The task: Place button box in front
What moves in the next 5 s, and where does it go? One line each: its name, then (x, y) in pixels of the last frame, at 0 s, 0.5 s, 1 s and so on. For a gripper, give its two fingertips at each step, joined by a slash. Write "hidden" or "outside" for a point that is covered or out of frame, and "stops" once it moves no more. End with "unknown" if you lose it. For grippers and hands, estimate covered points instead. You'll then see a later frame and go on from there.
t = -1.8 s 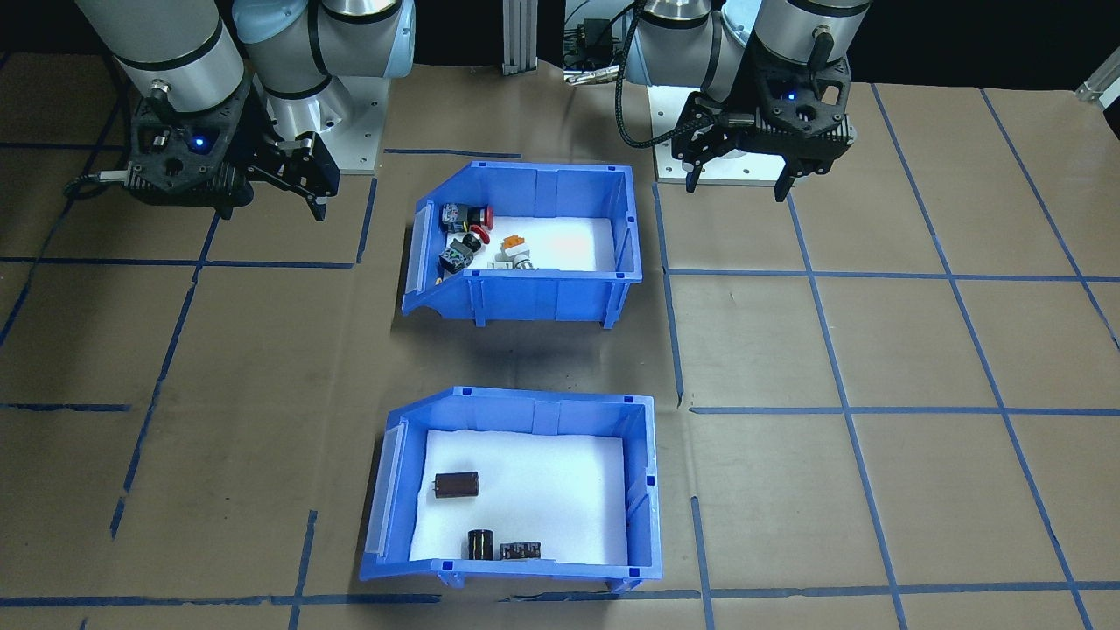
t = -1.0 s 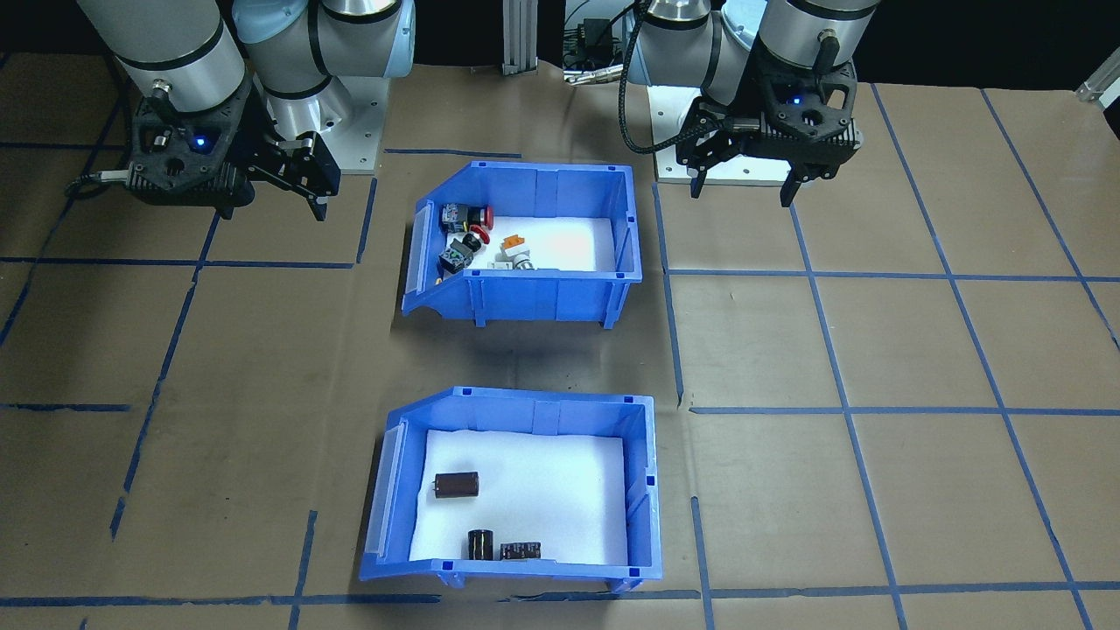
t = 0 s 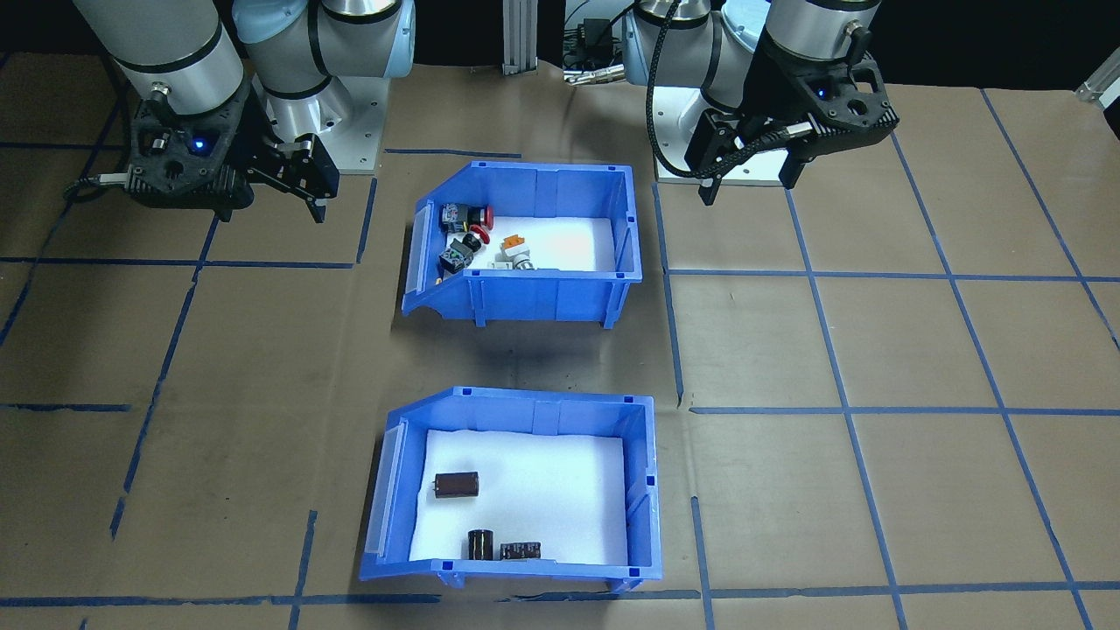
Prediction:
blue bin with push buttons: (525, 243) (525, 243) (525, 243) (525, 243) (525, 243) (525, 243) (525, 243) (525, 243) (525, 243) (528, 246) (544, 260)
blue bin with black capacitors: (515, 486) (515, 486) (515, 486) (515, 486) (515, 486) (515, 486) (515, 486) (509, 489) (486, 498) (442, 504) (303, 497)
robot's left gripper: (777, 184)/(705, 204) (723, 153)/(679, 195) (628, 129)/(614, 180) (580, 131)/(573, 176) (571, 135)/(565, 179) (561, 155)/(556, 196) (559, 168)/(556, 199) (558, 174)/(555, 199) (553, 187)/(551, 203) (541, 189)/(541, 189) (542, 183)/(542, 183)
robot's right gripper: (318, 216)/(231, 215) (322, 221)/(233, 235) (368, 273)/(288, 322) (470, 316)/(424, 388) (536, 344)/(521, 419) (556, 350)/(556, 421) (560, 382)/(561, 431) (552, 411)/(552, 421) (539, 423)/(539, 426) (486, 427)/(485, 431) (350, 430)/(349, 434)

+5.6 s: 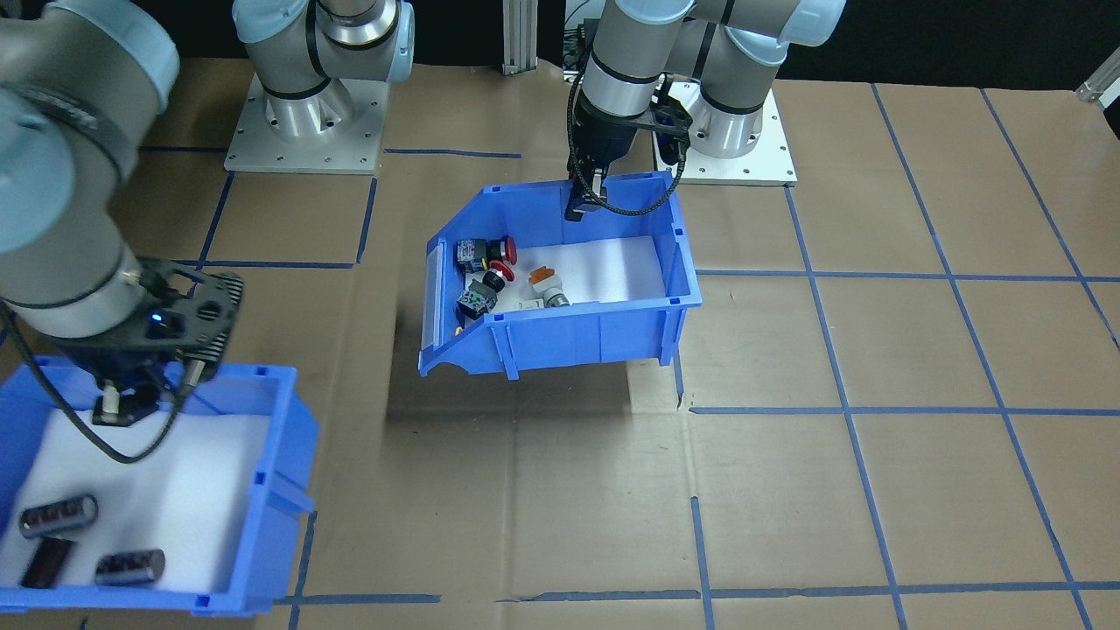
blue bin with push buttons: (563, 277) (593, 337) (565, 437) (513, 495) (484, 512) (493, 511) stops
blue bin with black capacitors: (138, 488) (129, 414) (137, 376) (140, 361) (141, 360) (142, 359) (161, 347) (204, 319) (247, 291) (303, 276) (376, 274)
robot's left gripper: (574, 218)/(574, 218) (602, 269)/(602, 269) (595, 355)/(595, 355) (531, 412)/(531, 412) (505, 425)/(504, 435) (518, 403)/(515, 467) (543, 382)/(542, 450) (637, 259)/(610, 319) (731, 135)/(668, 163) (781, 111)/(696, 105) (787, 126)/(704, 118)
robot's right gripper: (176, 391)/(174, 395) (163, 330)/(162, 333) (175, 298)/(175, 301) (162, 287)/(162, 291) (165, 287)/(164, 291) (167, 287)/(166, 291) (172, 283)/(172, 287) (207, 248)/(206, 252) (278, 218)/(277, 222) (373, 203)/(372, 207) (445, 212)/(445, 215)

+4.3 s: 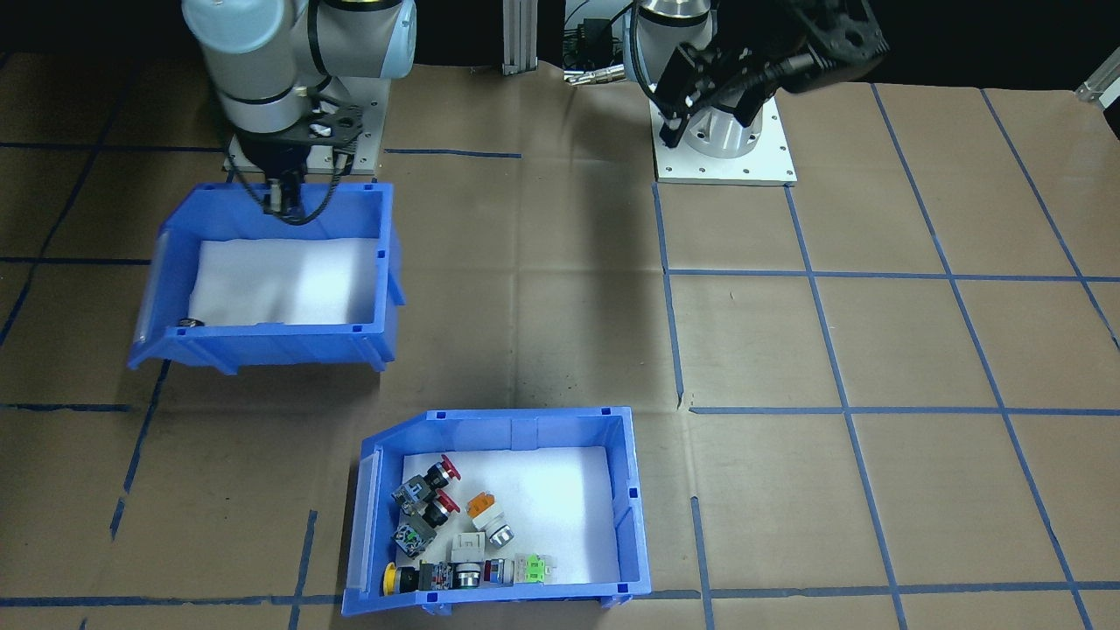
blue bin with black capacitors: (269, 277) (342, 275) (414, 274) (445, 275) (453, 277) (462, 280) stops
robot's left gripper: (754, 111)/(677, 118) (785, 123)/(701, 114) (789, 128)/(706, 121) (785, 138)/(703, 131) stops
robot's right gripper: (331, 208)/(331, 212) (419, 207)/(419, 211) (456, 214)/(456, 217) (479, 194)/(477, 235) (480, 195)/(478, 238) (459, 175)/(450, 219) (391, 187)/(352, 231) (341, 202)/(262, 226) (306, 205)/(217, 210) (293, 245)/(202, 243) (294, 250)/(205, 248)

